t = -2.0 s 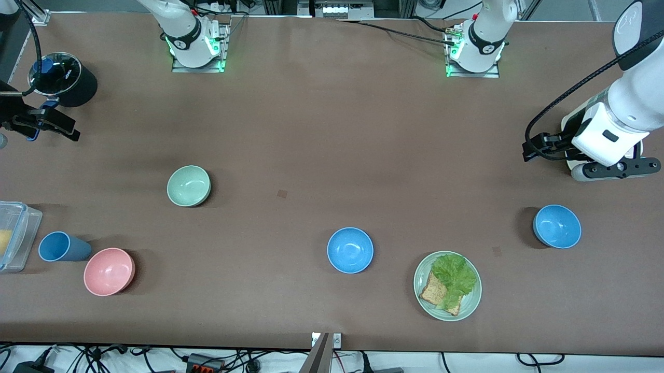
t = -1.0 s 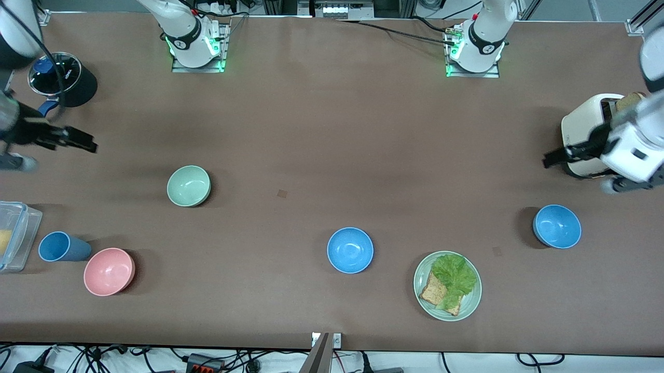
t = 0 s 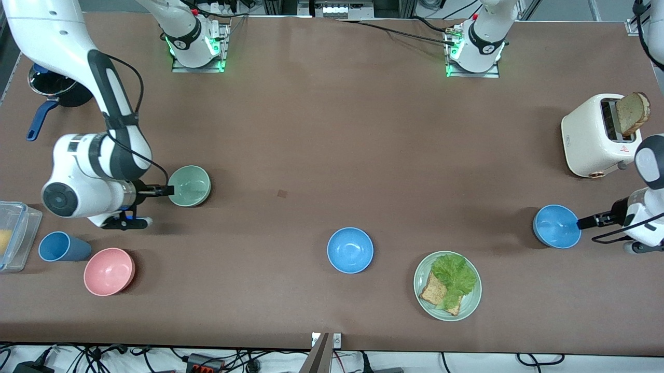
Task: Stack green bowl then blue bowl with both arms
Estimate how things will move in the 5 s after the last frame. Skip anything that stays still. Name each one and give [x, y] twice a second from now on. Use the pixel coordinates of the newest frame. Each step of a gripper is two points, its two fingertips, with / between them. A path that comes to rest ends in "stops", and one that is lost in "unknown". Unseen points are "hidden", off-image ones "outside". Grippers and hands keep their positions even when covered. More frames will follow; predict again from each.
green bowl: [189, 185] [189, 185] [189, 187] [216, 187] [279, 167] [325, 157] [345, 155] [347, 155] [347, 155] [347, 155] hidden
blue bowl: [557, 226] [557, 226] [557, 226] [557, 226] [557, 226] [554, 226] [543, 218] [514, 192] [470, 156] [393, 157] [351, 152]
robot's left gripper: [579, 226]/[609, 220] [570, 235]/[599, 230] [574, 237]/[602, 233] [561, 236]/[588, 233] [556, 228]/[583, 228] [565, 228]/[579, 228] [559, 224]/[560, 224] [544, 200]/[546, 201] [488, 162]/[489, 162] [410, 158]/[411, 158] [373, 153]/[374, 153]
robot's right gripper: [143, 189]/[171, 189] [154, 191]/[179, 191] [169, 190]/[174, 190] [190, 190]/[191, 190] [254, 170]/[256, 170] [313, 158]/[315, 158] [327, 155]/[331, 155] [291, 171]/[317, 172] [197, 187]/[229, 195] [127, 185]/[159, 195] [43, 171]/[80, 177]

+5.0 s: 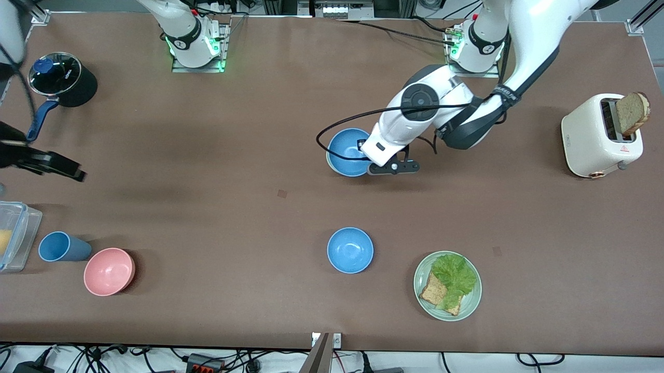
robot's left gripper: [373, 153]/[374, 153] [369, 158]/[370, 158] [368, 154]/[370, 154] [367, 150]/[369, 149] [366, 155]/[379, 152] [378, 159]/[392, 155] [389, 167]/[421, 163] [438, 180]/[470, 188] [496, 170]/[533, 171] [526, 145]/[566, 145] [515, 149]/[555, 151]
robot's right gripper: [43, 171]/[80, 177] [22, 159]/[61, 164] [28, 149]/[67, 153] [35, 141]/[74, 145] stops

